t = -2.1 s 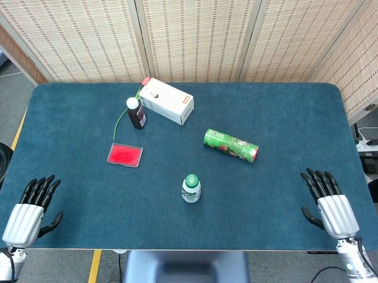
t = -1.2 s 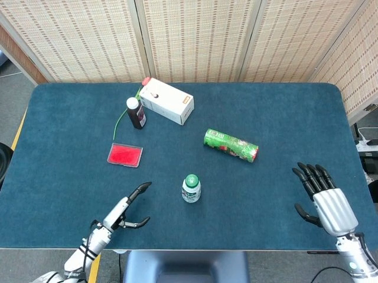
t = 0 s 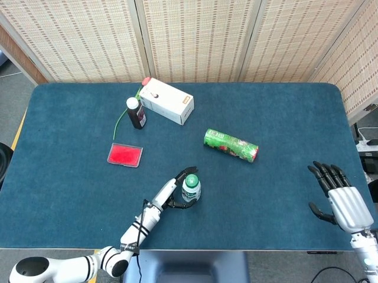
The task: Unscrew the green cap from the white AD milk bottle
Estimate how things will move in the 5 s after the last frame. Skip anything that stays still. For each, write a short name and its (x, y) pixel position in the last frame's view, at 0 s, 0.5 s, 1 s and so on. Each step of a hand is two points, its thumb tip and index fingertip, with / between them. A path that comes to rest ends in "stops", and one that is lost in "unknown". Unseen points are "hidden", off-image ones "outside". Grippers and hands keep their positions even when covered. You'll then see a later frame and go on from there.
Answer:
white AD milk bottle: (191, 190) (194, 189) (196, 176) (195, 173) (196, 176) (197, 179) stops
green bottle cap: (191, 180) (196, 177) (198, 162) (200, 160) (201, 164) (204, 167) (202, 169) (204, 172) (205, 170) (204, 166) (206, 168)
left robot hand: (196, 200)/(197, 170) (201, 195)/(193, 170) (204, 180)/(193, 157) (204, 177)/(194, 156) (204, 181)/(197, 159) (204, 185)/(200, 163) (205, 185)/(199, 164) (207, 187)/(200, 165) stops
right robot hand: (310, 204)/(308, 167) (305, 202)/(301, 165) (260, 183)/(250, 157) (237, 178)/(224, 156) (227, 179)/(214, 158) (224, 181)/(210, 159) (221, 183)/(207, 161) (216, 184)/(202, 162) (214, 187)/(200, 164) (221, 180)/(207, 157) (225, 181)/(210, 160)

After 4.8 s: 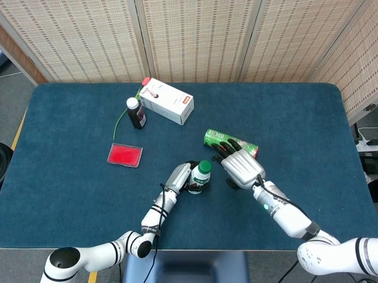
green bottle cap: (205, 167) (208, 169) (205, 166) (205, 166) (207, 168) (207, 169) (207, 169) (208, 165) (232, 166) (244, 178) (241, 184)
left robot hand: (208, 185)/(200, 164) (209, 186)/(202, 164) (207, 184)/(199, 163) (207, 183)/(199, 163) (209, 185)/(201, 164) (209, 185)/(201, 164) (208, 185)/(201, 164) (207, 185)/(200, 164) (204, 186)/(197, 164) (199, 190)/(198, 164) (197, 190)/(198, 158)
right robot hand: (228, 180)/(213, 159) (221, 183)/(205, 161) (218, 185)/(201, 162) (216, 178)/(203, 157) (213, 173)/(201, 154) (212, 175)/(200, 157) (211, 176)/(198, 157) (212, 173)/(200, 154) (234, 173)/(224, 154) (247, 183)/(235, 163) (246, 186)/(229, 162)

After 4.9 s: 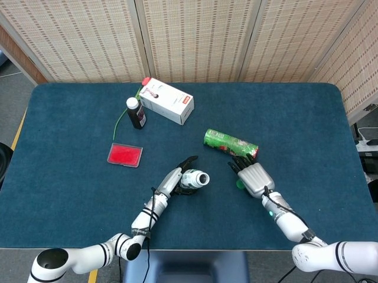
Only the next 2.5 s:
white AD milk bottle: (194, 179) (195, 178) (201, 175) (208, 173) (206, 176) (207, 177)
left robot hand: (196, 190)/(197, 157) (199, 190)/(199, 160) (199, 189)/(198, 160) (190, 188)/(190, 156) (157, 196)/(158, 163) (94, 219)/(96, 188)
right robot hand: (245, 187)/(229, 163) (248, 182)/(232, 155) (250, 180)/(235, 150) (256, 180)/(241, 149) (273, 189)/(261, 157) (298, 213)/(294, 180)

